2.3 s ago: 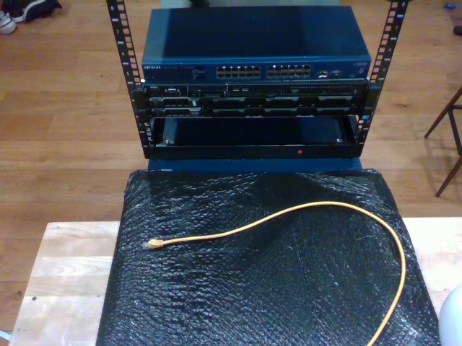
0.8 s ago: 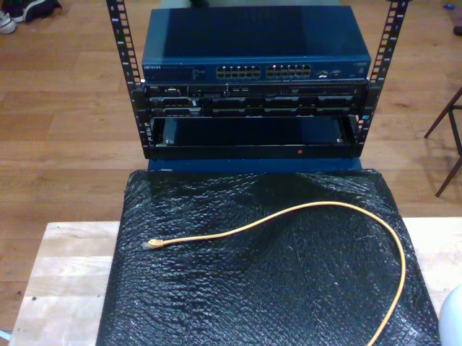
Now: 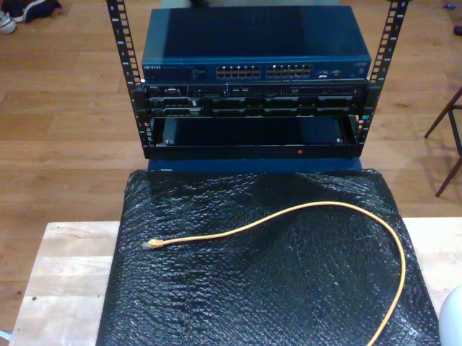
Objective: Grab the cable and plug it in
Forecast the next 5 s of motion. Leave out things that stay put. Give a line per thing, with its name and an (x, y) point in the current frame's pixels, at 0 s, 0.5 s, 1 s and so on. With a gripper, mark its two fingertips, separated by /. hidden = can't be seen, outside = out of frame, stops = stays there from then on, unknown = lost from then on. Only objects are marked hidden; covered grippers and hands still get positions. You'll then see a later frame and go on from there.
robot's left gripper: outside outside outside outside outside (48, 335)/outside (65, 325)/outside (74, 316)/outside (74, 317)/outside (69, 311)/outside (60, 306)/outside
robot's right gripper: outside outside outside outside outside outside outside (450, 185)/(440, 145) (369, 175)/(362, 138) (286, 187)/(279, 151) (231, 213)/(227, 175)

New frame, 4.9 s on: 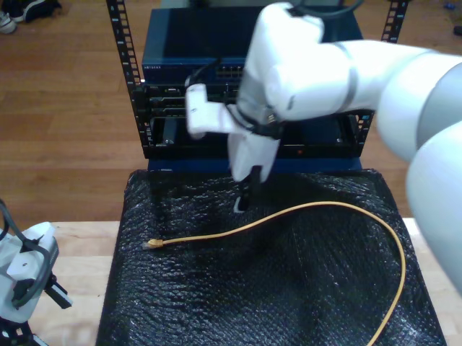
yellow ethernet cable: (306, 205) (306, 205) (306, 205) (306, 205) (306, 205) (306, 205) (312, 203) (323, 197) (345, 198) (357, 205) (369, 212)
robot's left gripper: (64, 305)/outside (43, 311)/outside (37, 316)/outside (38, 317)/outside (38, 317)/outside (38, 318)/outside (39, 318)/outside (47, 319)/outside (114, 263)/(101, 304) (157, 207)/(148, 243) (225, 181)/(217, 220)
robot's right gripper: (244, 206)/(239, 169) (194, 234)/(194, 195) (179, 247)/(181, 210) (167, 246)/(168, 219) (166, 245)/(165, 229) (166, 244)/(165, 232) (170, 235)/(169, 229) (188, 197)/(187, 191) (216, 189)/(215, 184) (251, 188)/(250, 183) (272, 193)/(272, 187)

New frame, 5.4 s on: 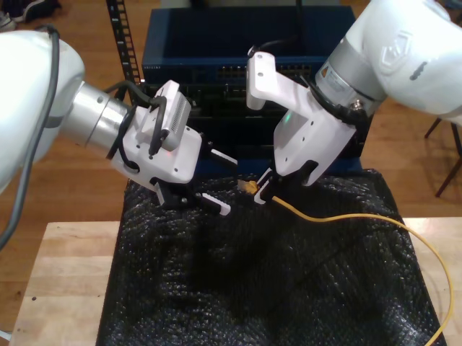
yellow ethernet cable: (378, 217) (377, 218) (376, 218) (377, 218) (377, 218) (377, 218) (377, 218) (377, 217) (377, 217) (369, 217) (361, 218)
robot's left gripper: (231, 169)/(224, 209) (230, 168)/(225, 199) (230, 174)/(226, 197) (233, 181)/(229, 201) (233, 183)/(231, 198) (233, 184)/(231, 197) (234, 185)/(232, 196) (235, 189)/(234, 194) (235, 190)/(234, 195) (229, 185)/(227, 189) (210, 180)/(208, 183)
robot's right gripper: (264, 197)/(264, 192) (259, 199)/(259, 193) (258, 200)/(258, 195) (259, 198)/(259, 193) (260, 199)/(260, 193) (260, 198)/(260, 193) (259, 198)/(259, 192) (259, 198)/(259, 193) (270, 200)/(271, 162) (273, 174)/(271, 130) (294, 192)/(279, 133)

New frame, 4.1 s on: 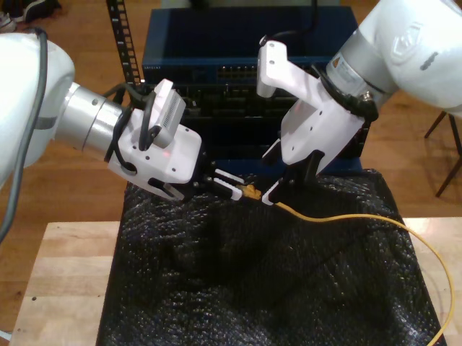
yellow ethernet cable: (378, 217) (367, 217) (360, 219) (353, 226) (344, 234) (337, 240) (333, 240) (330, 237) (327, 235) (323, 234) (317, 235)
robot's left gripper: (236, 190)/(235, 194) (223, 178)/(222, 182) (209, 178)/(207, 181) (211, 173)/(209, 174) (207, 166)/(204, 168) (202, 168)/(198, 170) (199, 164)/(193, 165) (198, 164)/(193, 165) (195, 162)/(189, 163) (192, 159)/(186, 160) (188, 156)/(182, 157)
robot's right gripper: (272, 199)/(273, 161) (277, 173)/(272, 125) (300, 190)/(285, 126) (275, 187)/(262, 118) (250, 185)/(237, 114) (240, 174)/(228, 107) (231, 172)/(221, 116) (227, 169)/(219, 128) (225, 167)/(218, 133) (213, 171)/(207, 138) (211, 167)/(206, 131)

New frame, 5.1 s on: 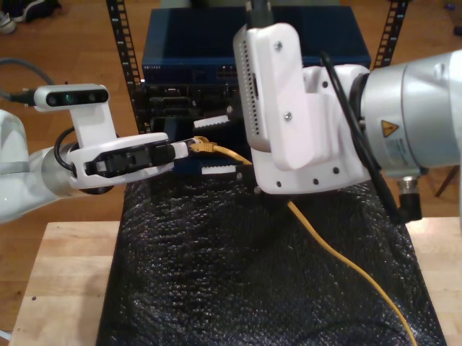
yellow ethernet cable: (316, 236) (313, 236) (314, 235) (318, 231) (325, 218) (326, 216) (327, 215) (328, 211) (358, 199) (397, 196) (413, 202)
robot's left gripper: (188, 156)/(182, 157) (187, 156)/(181, 157) (188, 156)/(181, 158) (186, 156)/(180, 157) (186, 156)/(180, 157) (186, 155)/(180, 157) (186, 156)/(179, 157) (200, 151)/(147, 157) (211, 139)/(174, 145) (196, 156)/(183, 166) (131, 183)/(120, 213)
robot's right gripper: (212, 167)/(206, 129) (213, 163)/(208, 125) (210, 160)/(206, 130) (208, 158)/(205, 133) (209, 150)/(208, 133) (209, 149)/(207, 134) (207, 147)/(206, 137) (207, 147)/(206, 137) (264, 107)/(265, 99) (313, 121)/(314, 113) (340, 147)/(341, 140)

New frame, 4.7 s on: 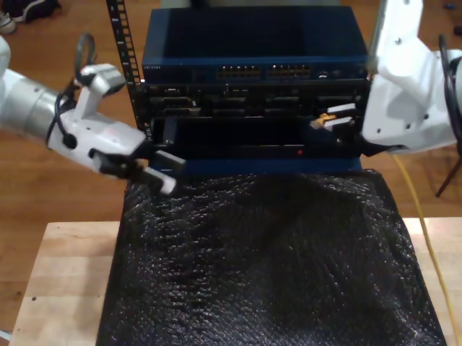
yellow ethernet cable: (414, 196) (413, 206) (411, 216) (411, 226) (413, 237) (414, 242) (416, 244) (410, 245) (411, 244) (413, 222) (410, 215)
robot's left gripper: (177, 169)/(167, 186) (81, 203)/(65, 237) outside outside outside outside outside stops
robot's right gripper: (338, 127)/(339, 120) (342, 154)/(344, 148) (343, 165)/(344, 159) (342, 175)/(343, 169) (343, 194)/(344, 189) (343, 199)/(344, 194) (346, 201)/(347, 195) (343, 192)/(344, 187) (338, 175)/(338, 169) (365, 140)/(366, 134) (356, 117)/(357, 112)

